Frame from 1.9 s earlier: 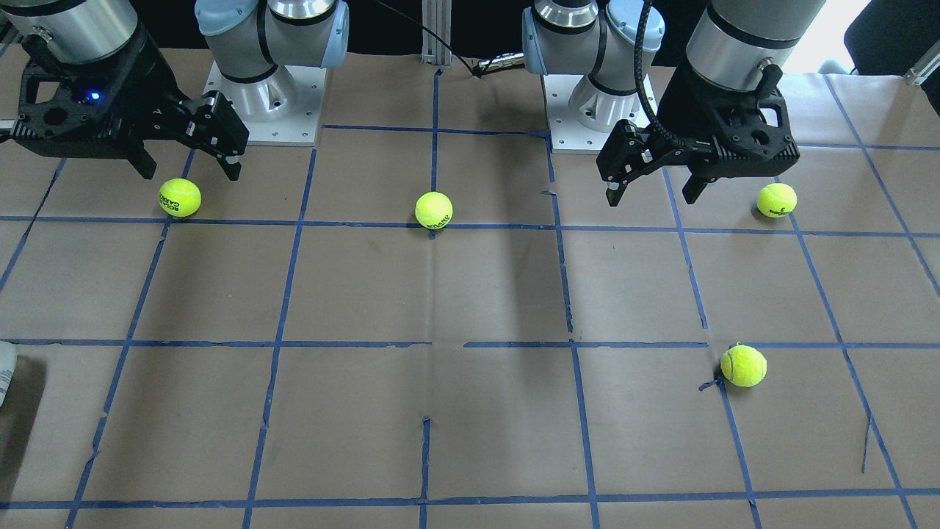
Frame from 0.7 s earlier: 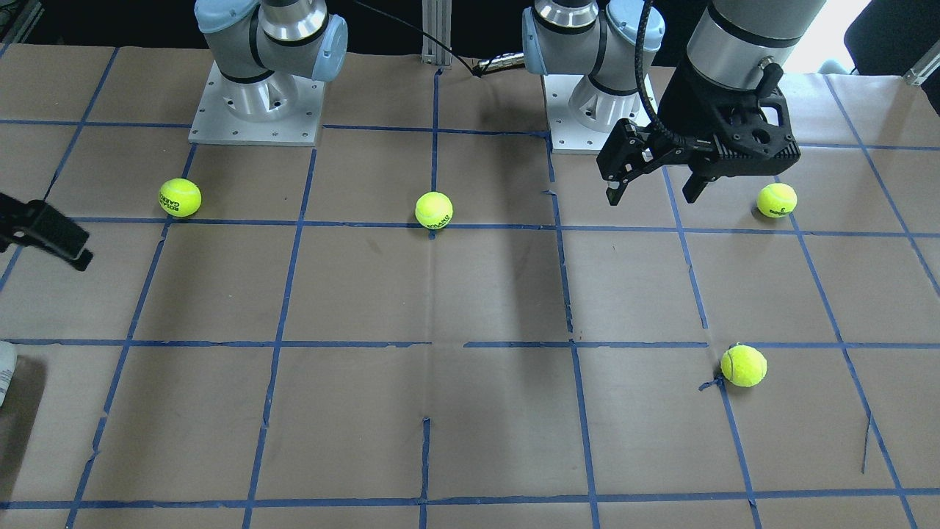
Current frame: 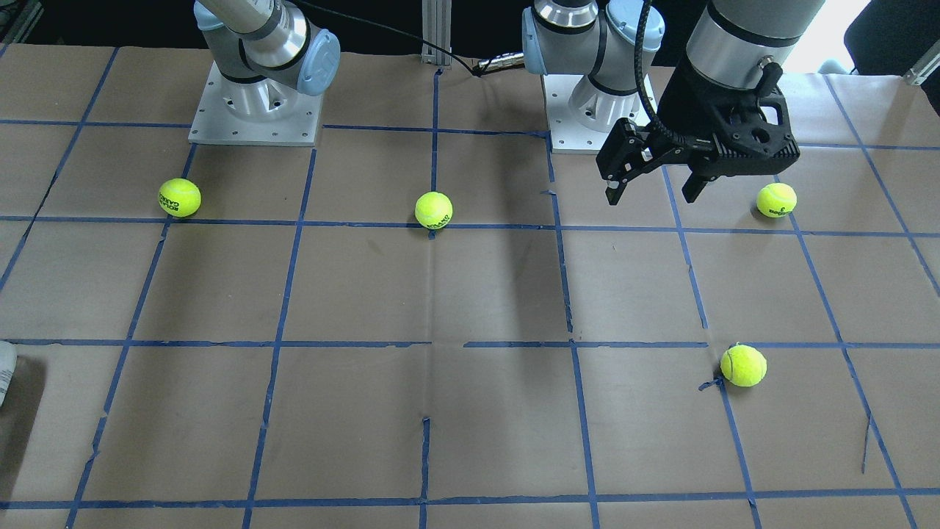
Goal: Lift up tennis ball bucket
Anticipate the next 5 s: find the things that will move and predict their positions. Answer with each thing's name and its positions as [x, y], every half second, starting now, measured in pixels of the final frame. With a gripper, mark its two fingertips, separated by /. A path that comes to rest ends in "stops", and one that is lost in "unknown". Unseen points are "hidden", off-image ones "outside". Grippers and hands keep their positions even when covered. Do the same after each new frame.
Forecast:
clear tennis ball can with white and blue label: [4, 370] [4, 370] [4, 370] [4, 371] [5, 375] [106, 370] [277, 359] [448, 349] [468, 340] [476, 334] [478, 337]
robot's right gripper: outside outside outside outside outside [103, 403]/[65, 415] [321, 387]/[297, 416] [452, 339]/[446, 368] [477, 328]/[476, 354] [473, 319]/[474, 354] [470, 313]/[469, 357]

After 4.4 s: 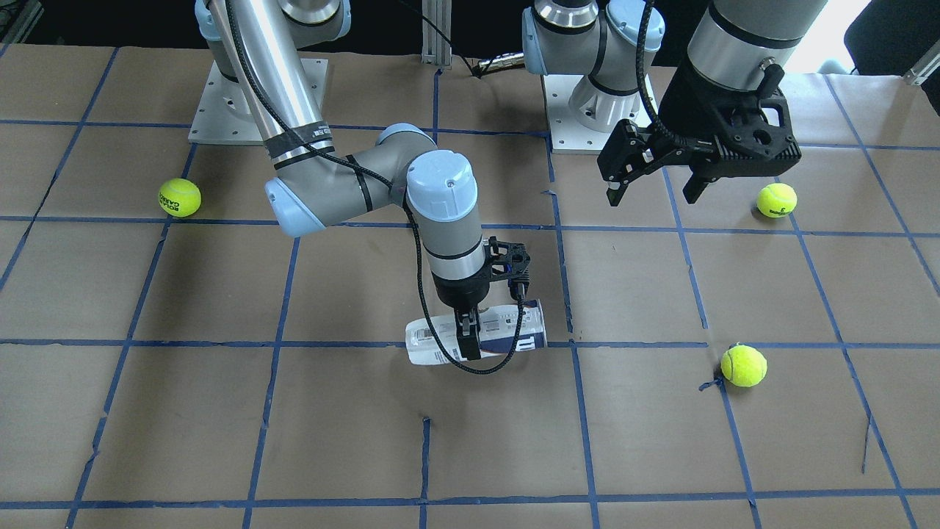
clear tennis ball can with white and blue label: [476, 334] [478, 337] [480, 340] [480, 341] [480, 341] [479, 341] [477, 340] [475, 340] [492, 337] [518, 333] [556, 355]
robot's left gripper: [684, 199]/[614, 202] [684, 199]/[614, 202] [677, 218]/[609, 218] [642, 289]/[584, 281] [632, 327]/[590, 314] [572, 338]/[546, 325] [542, 336]/[520, 324] [529, 337]/[514, 330] [513, 314]/[510, 313] [534, 304]/[532, 303] [559, 317]/[555, 317]
robot's right gripper: [474, 321]/[475, 354] [471, 312]/[471, 356] [437, 315]/[423, 364] [315, 261]/[266, 312] [247, 184]/[178, 226] [208, 156]/[131, 180] [249, 141]/[171, 149] [238, 162]/[160, 163] [237, 166]/[160, 167] stops

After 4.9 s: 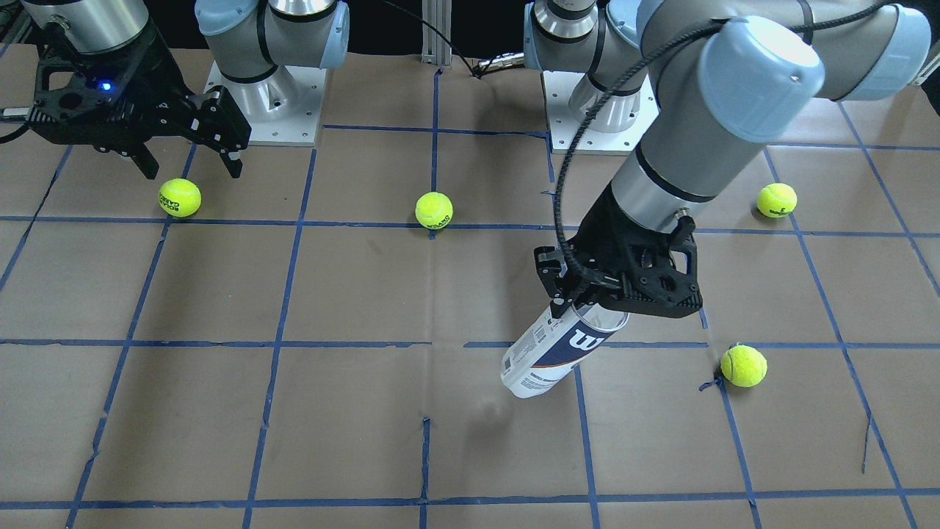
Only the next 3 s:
clear tennis ball can with white and blue label: [562, 347] [540, 373] [517, 400] [523, 404] stops
robot's left gripper: [557, 312]/[554, 312] [523, 347]/[519, 346] [495, 372]/[491, 370] [504, 384]/[501, 383] [519, 393]/[499, 388] [553, 372]/[492, 356] [635, 270]/[558, 259]

